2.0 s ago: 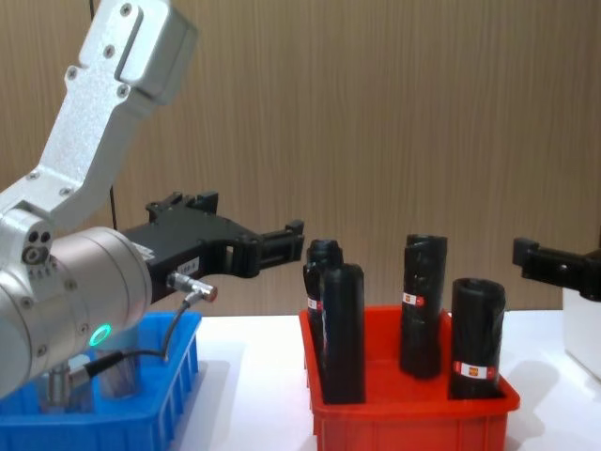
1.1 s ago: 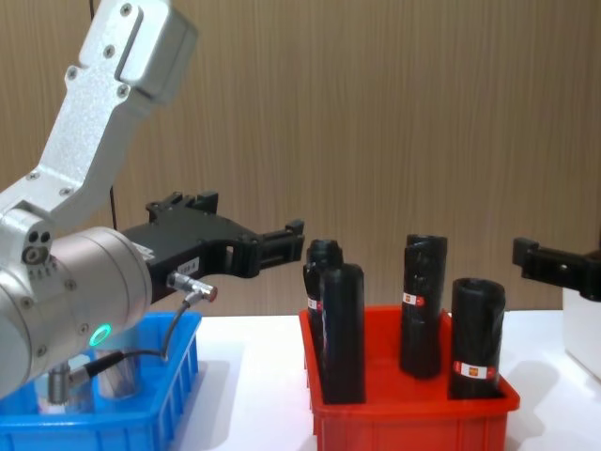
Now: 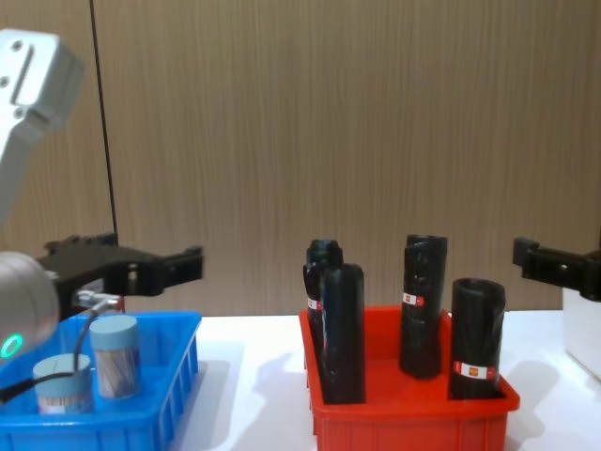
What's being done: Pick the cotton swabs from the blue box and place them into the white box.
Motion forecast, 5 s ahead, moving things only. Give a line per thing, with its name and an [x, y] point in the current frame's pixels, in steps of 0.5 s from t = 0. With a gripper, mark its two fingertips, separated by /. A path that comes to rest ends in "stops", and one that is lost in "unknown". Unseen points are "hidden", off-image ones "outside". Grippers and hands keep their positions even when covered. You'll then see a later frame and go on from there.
cotton swab jar with blue lid: [65, 395] [65, 395] [65, 395] [65, 395] [65, 395] [64, 395] [63, 395] [70, 370] [105, 315] [156, 279] [212, 267]
left gripper: [196, 262]/[110, 244] [135, 298]/[41, 289] [97, 328]/[6, 323] [77, 349]/[0, 345] [85, 363]/[0, 358] [88, 370]/[16, 365] [88, 376]/[36, 369] [94, 350]/[46, 341] [125, 298]/[80, 287] [171, 260]/[130, 249] [222, 245]/[186, 234]

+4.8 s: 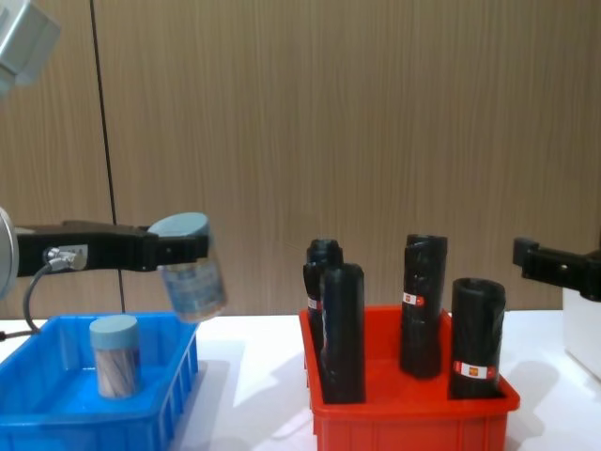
cotton swab jar with blue lid: [189, 267] [246, 267] [299, 273] [309, 268] [309, 263] stops
left gripper: [201, 246]/[163, 236] [254, 243]/[221, 232] [300, 247]/[271, 231] [309, 241]/[283, 225] [309, 236]/[283, 220] [309, 233]/[284, 217] stops
right gripper: [520, 252]/[599, 239] [520, 252]/[599, 239] [520, 252]/[599, 239] [520, 252]/[599, 239] [508, 263]/[587, 242] [490, 276]/[566, 246] [451, 292]/[514, 255] [415, 301]/[467, 260] [386, 298]/[432, 258] [358, 296]/[406, 256] [329, 293]/[377, 255]

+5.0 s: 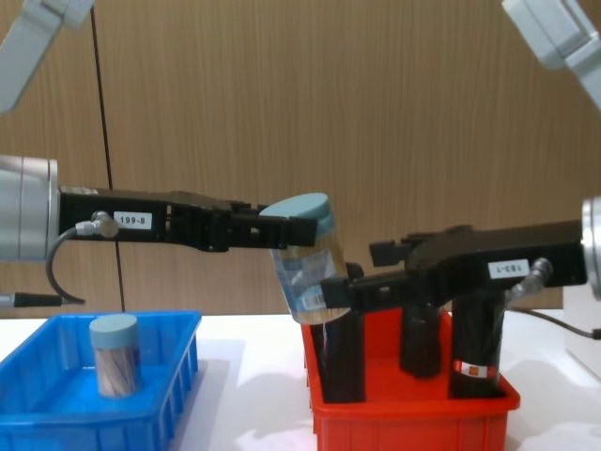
cotton swab jar with blue lid: [309, 258] [309, 258] [309, 258] [306, 259] [303, 259] [310, 253] [370, 233] [470, 187] [557, 156] hidden hidden
left gripper: [309, 231]/[284, 216] [309, 231]/[284, 216] [309, 231]/[284, 216] [309, 231]/[284, 216] [310, 232]/[281, 216] [315, 235]/[269, 214] stops
right gripper: [329, 293]/[377, 255] [307, 297]/[354, 258] [285, 301]/[331, 262] [280, 300]/[316, 267] [279, 297]/[305, 271] [288, 290]/[313, 265] [348, 268]/[373, 247] [444, 217]/[477, 204] [529, 183]/[566, 174] outside outside

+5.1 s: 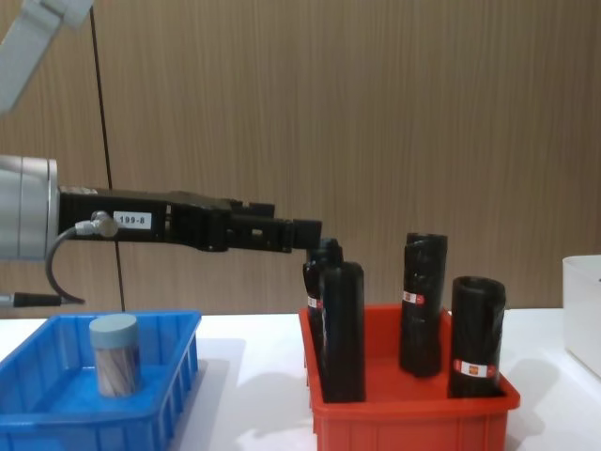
left gripper: [315, 235]/[269, 214] [315, 235]/[269, 214] [315, 236]/[268, 215] [318, 245]/[266, 221] [320, 255]/[259, 227] [317, 255]/[246, 223] [313, 254]/[234, 219] [306, 248]/[224, 215] [300, 242]/[215, 210] [297, 240]/[211, 209] [297, 240]/[210, 209]
right gripper: outside outside outside outside outside outside [534, 266]/[599, 254] [528, 260]/[599, 247] [523, 253]/[599, 241] [515, 255]/[598, 241] [495, 273]/[575, 259]

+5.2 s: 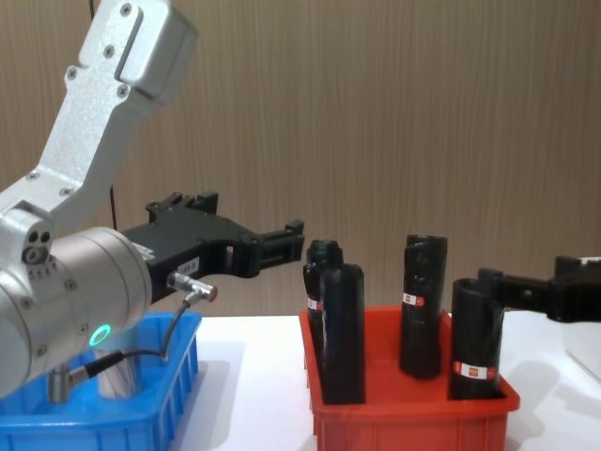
black trash bag roll: [475, 353] [475, 353] [475, 353] [475, 353] [478, 351] [472, 325] [496, 229] [555, 149] [599, 136] hidden hidden
right gripper: [485, 283]/[562, 270] [478, 301]/[545, 288] [470, 319]/[529, 306] [454, 321]/[515, 313] [458, 319]/[496, 312] [458, 286]/[496, 279] [485, 188]/[523, 185] [534, 114]/[572, 116] outside outside outside

